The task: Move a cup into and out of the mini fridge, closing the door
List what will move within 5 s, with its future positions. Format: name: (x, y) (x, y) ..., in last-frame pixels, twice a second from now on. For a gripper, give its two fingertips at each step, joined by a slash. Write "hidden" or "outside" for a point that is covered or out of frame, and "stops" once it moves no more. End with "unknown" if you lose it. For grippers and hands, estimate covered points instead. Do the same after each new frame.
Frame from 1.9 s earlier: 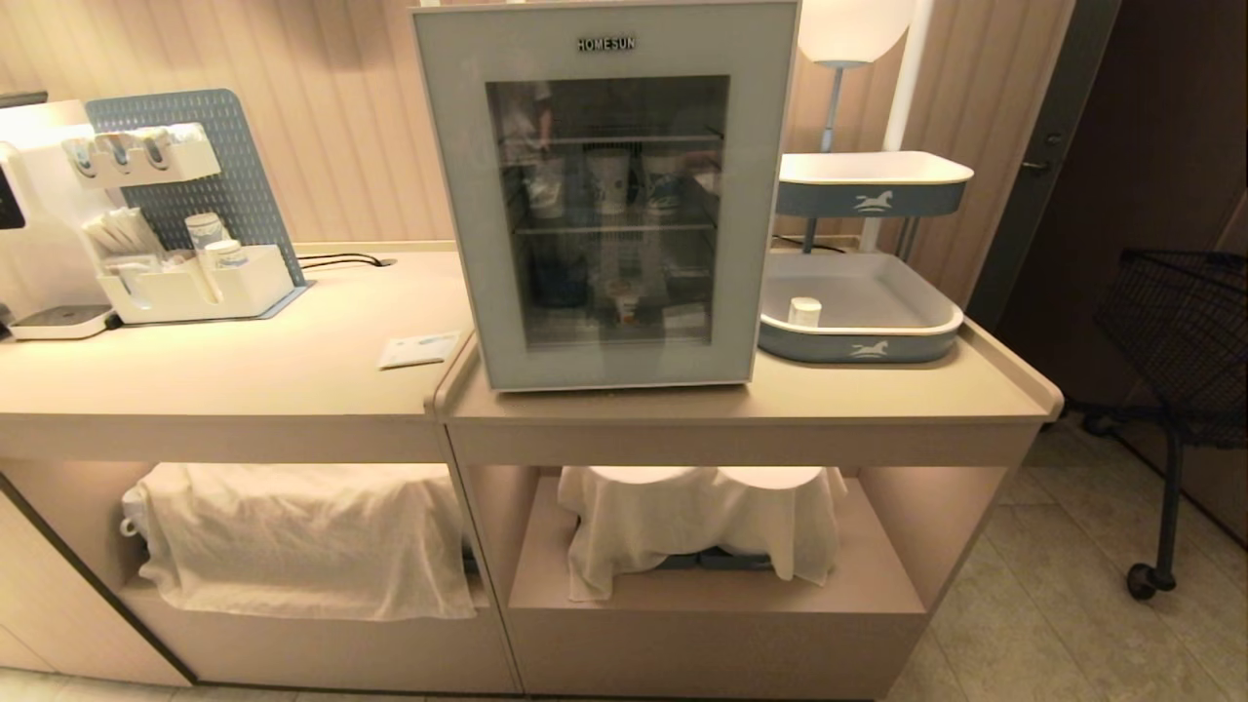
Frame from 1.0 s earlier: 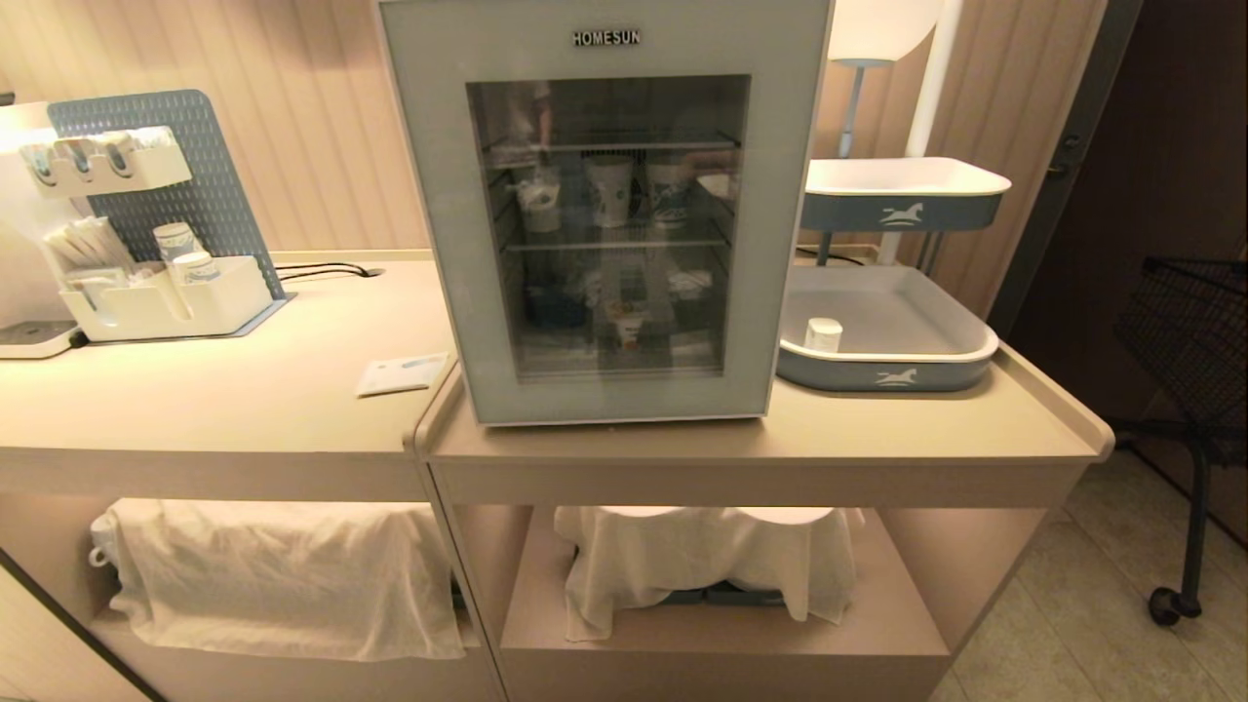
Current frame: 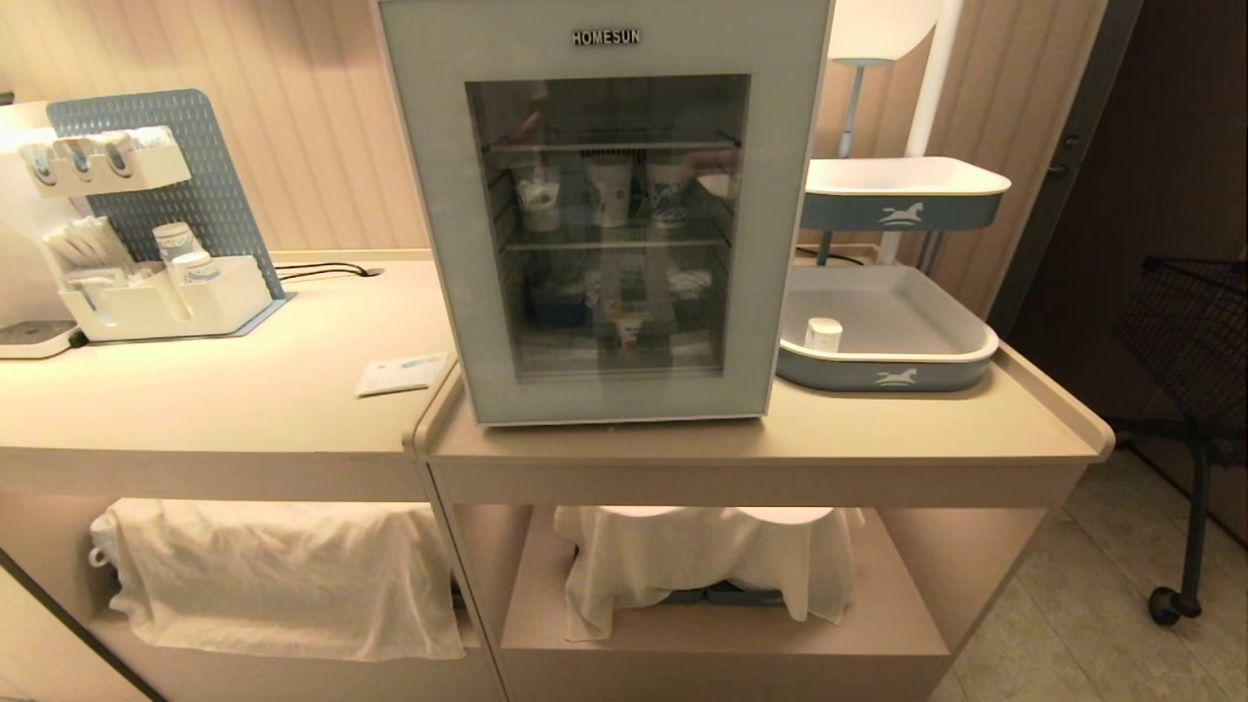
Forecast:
robot's left gripper: outside outside outside (117, 276)/(121, 274) (193, 301)/(197, 301) (291, 265)/(294, 264) (319, 285)/(322, 284) (338, 284)/(340, 283) (378, 276)/(380, 274) (392, 284)/(394, 283) (363, 299)/(366, 299)

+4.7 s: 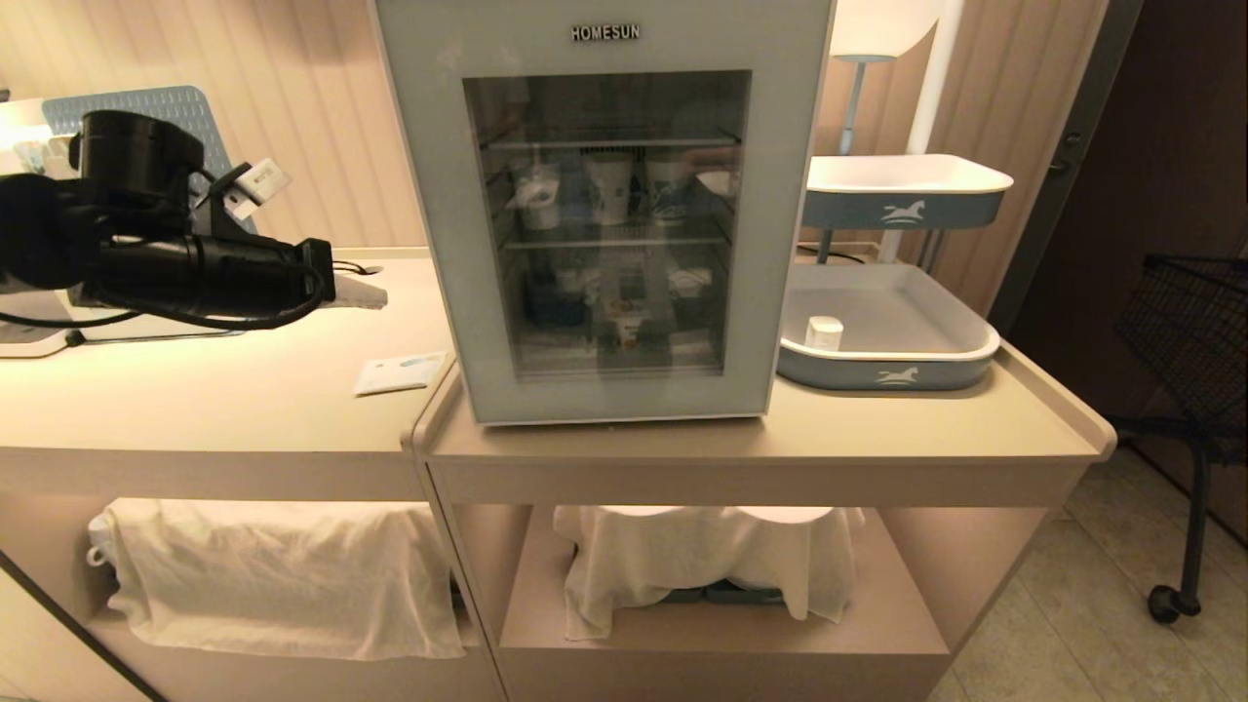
robot's left gripper: (380, 289)/(383, 288) (380, 297)/(383, 297) (402, 269)/(404, 268) (407, 268)/(409, 267) (414, 271)/(432, 262) (394, 284)/(435, 263) (394, 257)/(438, 232) (408, 238)/(455, 217) (416, 239)/(463, 223) (425, 248)/(473, 234) (444, 247)/(492, 234)

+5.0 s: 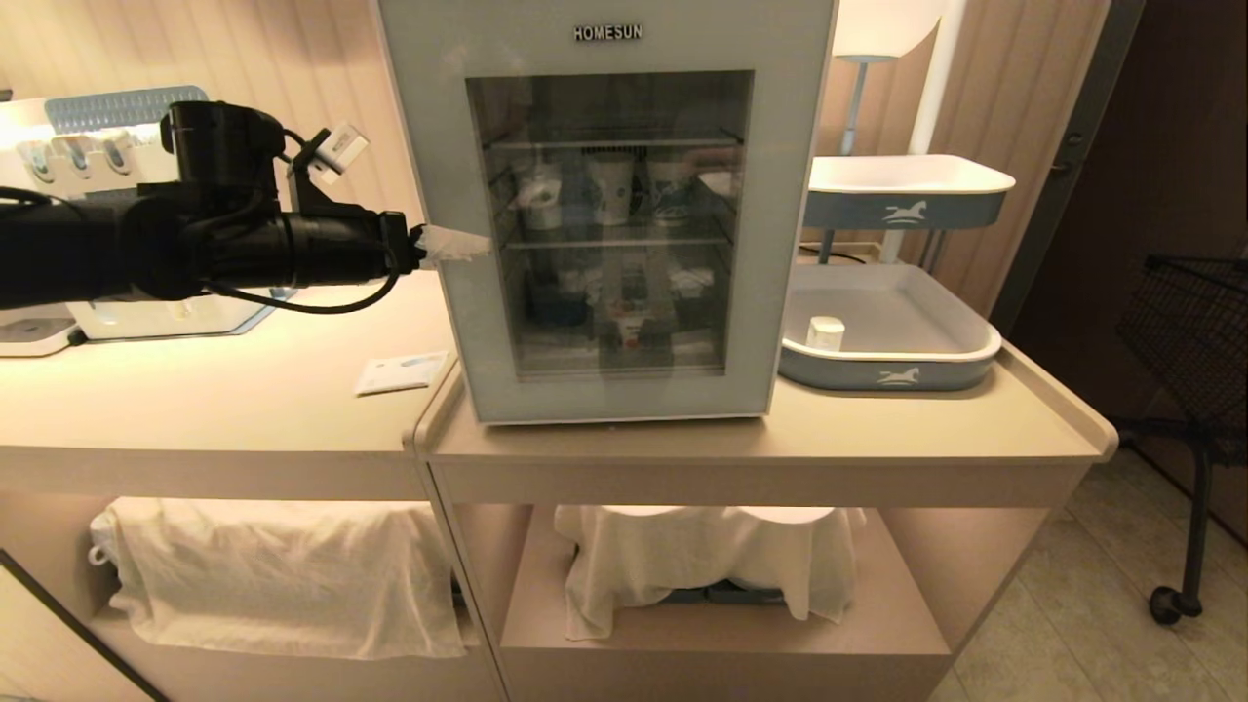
robot's left gripper: (444, 247)/(492, 234) (450, 246)/(498, 234) (447, 253)/(495, 240) (444, 263)/(493, 249) (440, 264)/(490, 251) (420, 271)/(470, 259) (419, 252)/(470, 242) (423, 243)/(473, 235) (424, 239)/(475, 238) (427, 239)/(479, 240) (432, 248)/(484, 247)

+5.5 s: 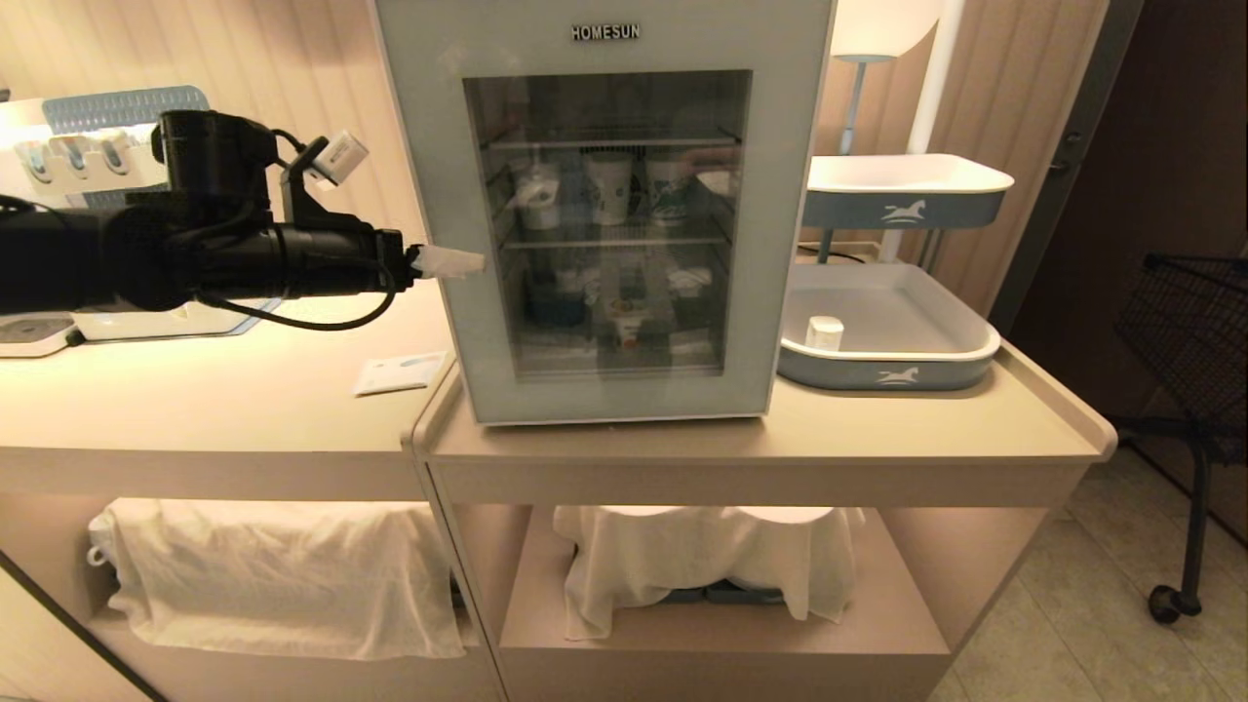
robot's left gripper: (428, 255)/(480, 254) (433, 245)/(486, 241) (443, 236)/(496, 230) (455, 237)/(509, 228) (464, 238)/(519, 228) (454, 243)/(511, 232) (430, 250)/(488, 239) (399, 262)/(459, 253) (330, 289)/(398, 282) (314, 305)/(334, 307) (302, 293)/(306, 293)

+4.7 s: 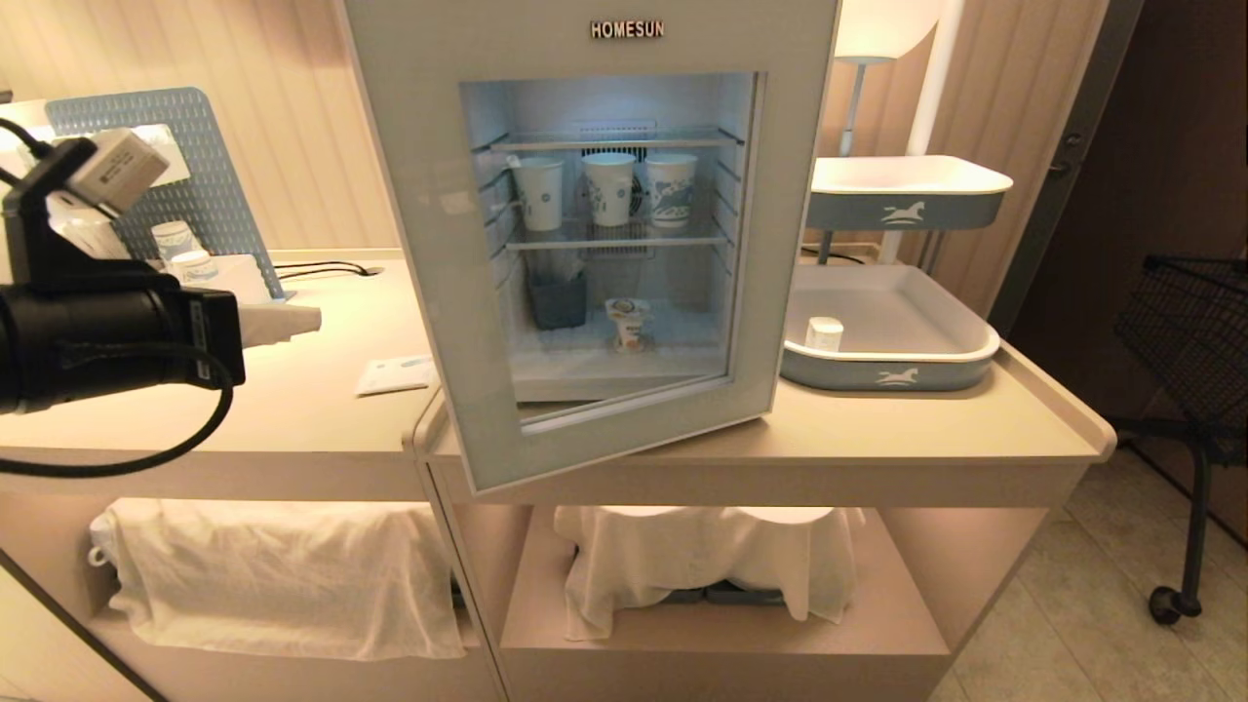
mini fridge glass door: (606, 228) (606, 228) (606, 228) (606, 228) (606, 228) (606, 228) (606, 229) (607, 232) (610, 235) (614, 242) (624, 252)
robot's left gripper: (312, 303)/(315, 303) (314, 280)/(318, 281) (360, 242)/(363, 241) (387, 237)/(391, 236) (405, 223)/(409, 223) (414, 224)/(417, 223) (413, 229)/(416, 229) (418, 230)/(421, 229) (405, 245)/(409, 244) (405, 248)/(408, 247) (432, 248)/(435, 247)

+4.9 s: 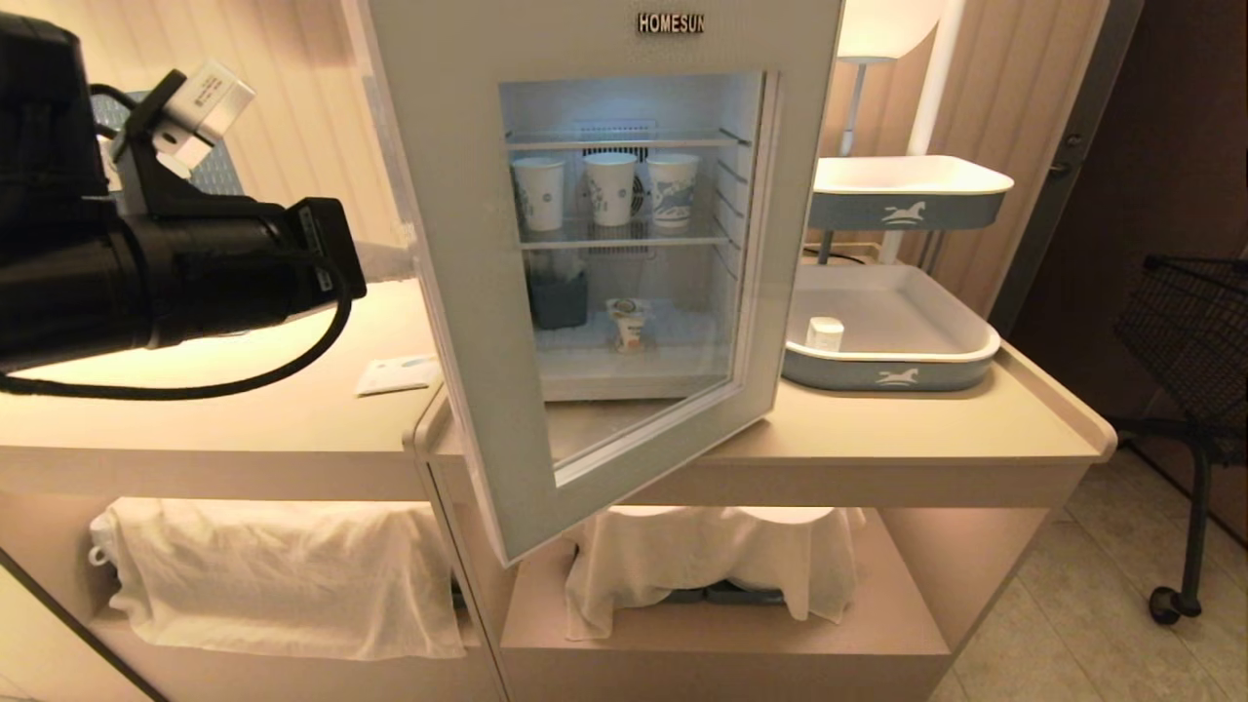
mini fridge glass door: (620, 248) (635, 266) (668, 285) (683, 293) (689, 295) (757, 305) (866, 320) (992, 322) (1019, 322) stops
robot's left gripper: (423, 247)/(427, 246) (461, 243)/(464, 242) (492, 250)/(495, 249) (541, 248)/(545, 247) (599, 221)/(604, 219) (665, 198)/(671, 195) (806, 199)/(813, 196) (926, 174)/(935, 169) (863, 161)/(872, 157) (878, 170)/(886, 166) (931, 160)/(938, 156)

